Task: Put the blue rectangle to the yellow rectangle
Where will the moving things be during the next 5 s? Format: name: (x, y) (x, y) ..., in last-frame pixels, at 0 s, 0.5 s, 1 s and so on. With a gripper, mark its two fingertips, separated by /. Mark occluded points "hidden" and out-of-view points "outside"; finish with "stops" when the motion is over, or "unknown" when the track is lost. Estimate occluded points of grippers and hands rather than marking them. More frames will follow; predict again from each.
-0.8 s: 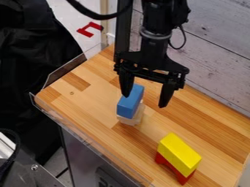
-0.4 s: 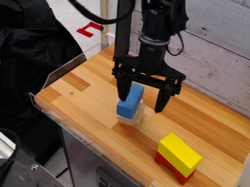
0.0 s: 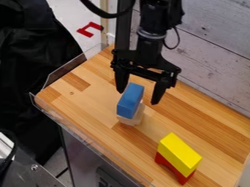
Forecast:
blue rectangular block: (130, 101) (130, 101) (130, 101) (130, 101) (130, 101) (127, 93) (137, 80) (172, 87) (187, 120) (179, 133) (182, 136)
black robot gripper: (120, 93)/(154, 104) (113, 94)/(144, 104) (109, 97)/(141, 106) (110, 100)/(141, 109) (109, 106)/(139, 114) (111, 101)/(136, 107) (124, 92)/(149, 95) (165, 102)/(191, 100) (186, 136)/(210, 129) (177, 150)/(201, 141) (180, 153)/(204, 144)

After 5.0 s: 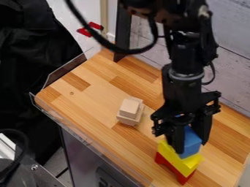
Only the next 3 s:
blue rectangular block: (182, 136) (182, 137) (179, 140) (181, 146) (184, 150) (187, 152) (187, 153)
yellow rectangular block: (179, 155) (179, 155) (179, 155) (181, 156) (183, 159) (185, 161) (185, 161)
black robot gripper: (180, 153)/(204, 144) (181, 154)/(203, 144) (181, 159)/(201, 147) (186, 166)/(204, 151) (188, 172)/(209, 155) (188, 176)/(213, 158) (186, 175)/(215, 155)

